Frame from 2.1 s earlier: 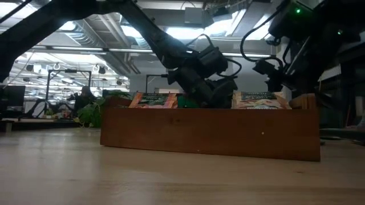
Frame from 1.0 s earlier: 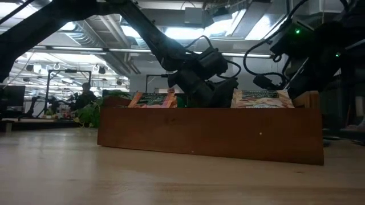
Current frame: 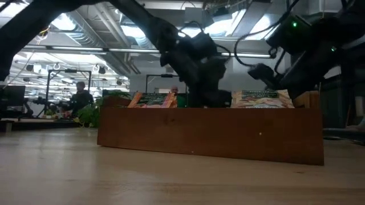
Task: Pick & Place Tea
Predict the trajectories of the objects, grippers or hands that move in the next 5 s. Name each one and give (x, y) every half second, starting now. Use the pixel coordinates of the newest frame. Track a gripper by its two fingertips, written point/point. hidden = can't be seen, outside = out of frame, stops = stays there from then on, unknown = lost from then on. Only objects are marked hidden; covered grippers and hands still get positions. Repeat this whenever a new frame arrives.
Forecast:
purple blackcurrant tea bag: hidden (214, 91) (214, 85) (213, 76) (207, 71) (202, 67) (197, 62) (196, 59) (201, 56) (204, 54) (201, 65)
left gripper: (216, 117)/(225, 116) (195, 99)/(223, 89) (193, 92)/(214, 77) (193, 89)/(205, 72) (193, 80)/(201, 68) (192, 70)/(197, 64) (192, 62)/(193, 60) (193, 58)/(193, 55) (189, 63)/(190, 59) (180, 78)/(180, 72) (174, 86)/(175, 81)
right gripper: (260, 117)/(262, 118) (230, 91)/(232, 93) (218, 77)/(219, 80) (215, 71)/(217, 74) (212, 67)/(215, 73) (210, 63)/(214, 72) (207, 58)/(212, 70) (204, 55)/(208, 62) (207, 50)/(209, 52) (210, 45)/(212, 47) (206, 55)/(209, 57)

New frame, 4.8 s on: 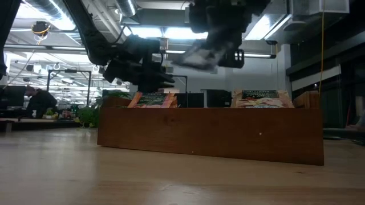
purple blackcurrant tea bag: (200, 58) (204, 76) (208, 95) (205, 116) stops
left gripper: (175, 87)/(175, 81) (174, 86)/(175, 80) (174, 85)/(175, 80) (173, 84)/(175, 79) (190, 51)/(190, 48) (204, 68)/(207, 65) (215, 83)/(219, 80) (226, 98)/(232, 96) (233, 108)/(240, 106) (240, 117)/(246, 115) (241, 119)/(247, 117)
right gripper: (206, 48)/(209, 50) (207, 65)/(209, 67) (207, 82)/(210, 83) (208, 92)/(216, 96) (222, 36)/(230, 35) (246, 56)/(251, 64) (259, 72)/(268, 81) (271, 88)/(286, 97) (275, 100)/(293, 107) (277, 110)/(298, 115) (276, 122)/(293, 125)

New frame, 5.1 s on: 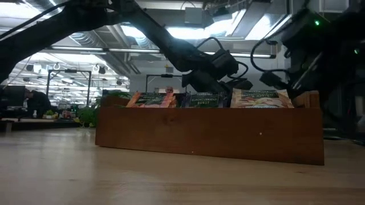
purple blackcurrant tea bag: hidden hidden hidden hidden hidden hidden (219, 77) (220, 76) (221, 76) (217, 77) (209, 72)
left gripper: (241, 120)/(247, 117) (240, 120)/(246, 117) (234, 122)/(241, 120) (224, 125)/(231, 123) (218, 125)/(226, 124) (204, 116)/(219, 115) (188, 103)/(208, 101) (184, 91)/(202, 86) (193, 89)/(206, 79) (202, 83)/(206, 78) (201, 75)/(204, 73)
right gripper: (276, 124)/(291, 128) (277, 125)/(287, 129) (273, 124)/(281, 127) (272, 123)/(276, 126) (269, 120)/(271, 122) (247, 96)/(249, 98) (227, 71)/(228, 73) (224, 65)/(226, 67) (225, 64)/(227, 66) (222, 68)/(224, 70) (225, 63)/(229, 71)

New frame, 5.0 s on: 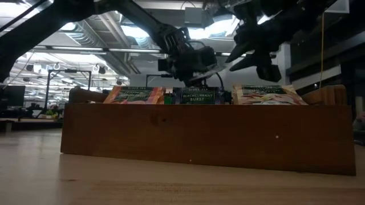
purple blackcurrant tea bag: (209, 72) (242, 61) (229, 58) (230, 62) (231, 57) (228, 45) (219, 61) (211, 76) (204, 90) (200, 101) (198, 107)
left gripper: (201, 75)/(204, 73) (237, 62)/(239, 59) (230, 58)/(232, 55) (227, 65)/(229, 61) (218, 72)/(222, 64) (209, 80)/(209, 73) (186, 79)/(187, 72) (162, 77)/(166, 72) (148, 77)/(153, 71) (148, 76)/(152, 70) (174, 62)/(178, 56)
right gripper: (225, 63)/(229, 71) (246, 50)/(255, 63) (241, 58)/(247, 69) (236, 55)/(239, 61) (238, 48)/(240, 50) (241, 35)/(244, 37) (230, 48)/(233, 50) (219, 61)/(223, 62) (212, 71)/(217, 74) (209, 79)/(219, 82) outside

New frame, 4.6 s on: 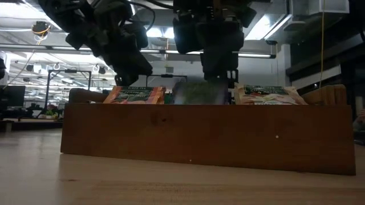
purple blackcurrant tea bag: (200, 104) (197, 108) (195, 112) (192, 117) stops
left gripper: (148, 76)/(152, 70) (180, 58)/(185, 52) (213, 41)/(217, 34) (245, 24)/(249, 16) (254, 42)/(259, 34) (263, 61)/(269, 53) (270, 80)/(276, 74) (268, 99)/(277, 92) (266, 108)/(280, 98) (261, 122)/(275, 115) (260, 122)/(275, 115)
right gripper: (209, 80)/(219, 84) outside outside outside outside outside (320, 123)/(338, 128) (309, 125)/(327, 129) (303, 126)/(319, 130) (301, 128)/(314, 131) (302, 124)/(307, 127)

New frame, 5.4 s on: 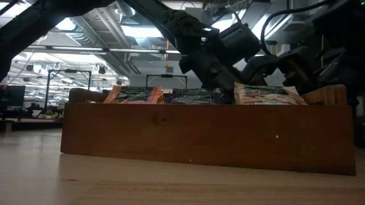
left gripper: (260, 122)/(274, 115) (260, 120)/(274, 113) (261, 115)/(275, 108) (270, 100)/(282, 91) (261, 102)/(275, 94) (256, 103)/(271, 94) (256, 103)/(270, 94) (255, 102)/(270, 94) (255, 102)/(270, 94) (247, 106)/(271, 96) (242, 108)/(273, 97)
right gripper: (302, 116)/(306, 119) outside outside outside outside outside outside outside (334, 118)/(339, 121) (315, 114)/(320, 117) (311, 111)/(318, 114)

